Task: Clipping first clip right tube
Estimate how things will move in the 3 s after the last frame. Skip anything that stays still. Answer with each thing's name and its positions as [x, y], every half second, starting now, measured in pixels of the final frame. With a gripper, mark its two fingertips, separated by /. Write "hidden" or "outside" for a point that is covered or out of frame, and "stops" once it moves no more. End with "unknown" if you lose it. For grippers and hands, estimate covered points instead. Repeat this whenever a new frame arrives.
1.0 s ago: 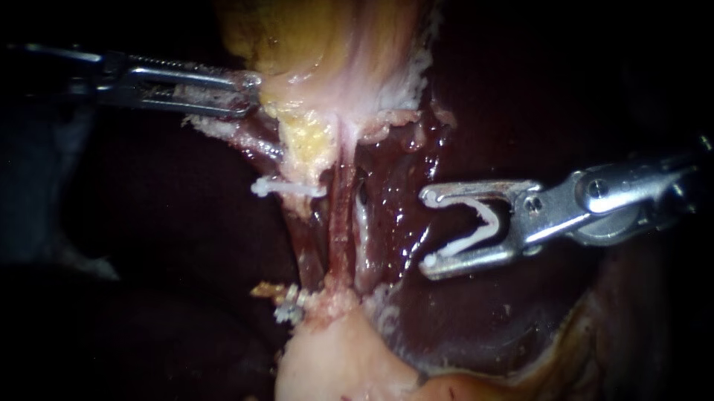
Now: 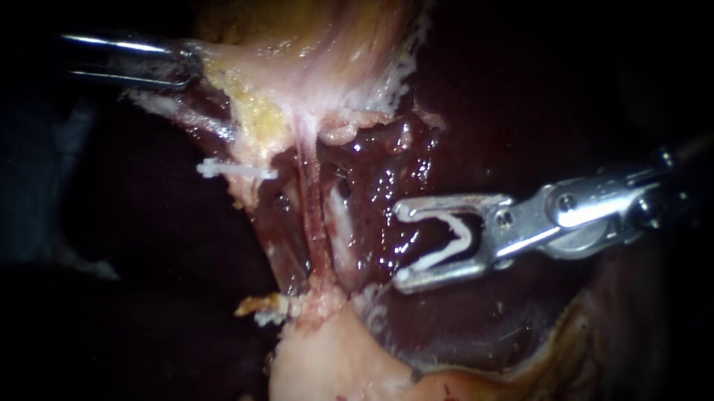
white surgical clip: [441, 238] [399, 257] [343, 255] [315, 268] [312, 288] [310, 307] [309, 319]
red tissue tube: [316, 216] [316, 216] [314, 216] [314, 216] [310, 223] [307, 229] [305, 233]
right gripper: [395, 209]/[396, 282] [360, 232]/[358, 294] [311, 229]/[301, 292] [274, 252]/[274, 310] [270, 272]/[272, 326] [266, 293]/[269, 341] [263, 305]/[268, 351]

